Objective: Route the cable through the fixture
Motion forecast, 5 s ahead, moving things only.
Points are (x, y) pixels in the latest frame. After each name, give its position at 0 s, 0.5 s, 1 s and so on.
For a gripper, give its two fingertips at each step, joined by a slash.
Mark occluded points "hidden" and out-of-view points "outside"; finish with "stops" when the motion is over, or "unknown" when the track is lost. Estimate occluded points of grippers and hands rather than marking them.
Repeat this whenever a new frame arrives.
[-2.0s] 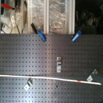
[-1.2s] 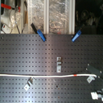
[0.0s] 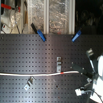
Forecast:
white cable with red mark: (44, 75) (44, 75) (44, 74) (45, 74) (44, 75) (44, 75) (45, 75) (46, 74) (45, 75) (45, 75) (44, 75)
robot's right gripper: (89, 74)/(89, 73) (86, 73)/(86, 72) (88, 74)/(88, 73) (88, 74)/(88, 73) (88, 73)/(88, 72) (87, 73)/(87, 72) (88, 75)/(88, 74) (91, 75)/(91, 74) (89, 75)/(89, 74) (88, 76)/(88, 75) (88, 75)/(88, 74)

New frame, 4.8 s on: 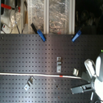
white cable with red mark: (44, 75) (44, 76) (44, 76) (44, 76) (44, 76) (44, 76) (44, 76) (44, 77) (43, 77) (41, 77) (39, 76)
robot's right gripper: (88, 75)/(88, 74) (88, 75)/(88, 74) (88, 76)/(88, 76) (88, 76)/(87, 75) (88, 75)/(87, 74) (88, 74)/(87, 74) (88, 75)/(87, 74) (88, 75)/(87, 75) (85, 76)/(85, 75) (83, 76)/(82, 75) (82, 75)/(81, 75)

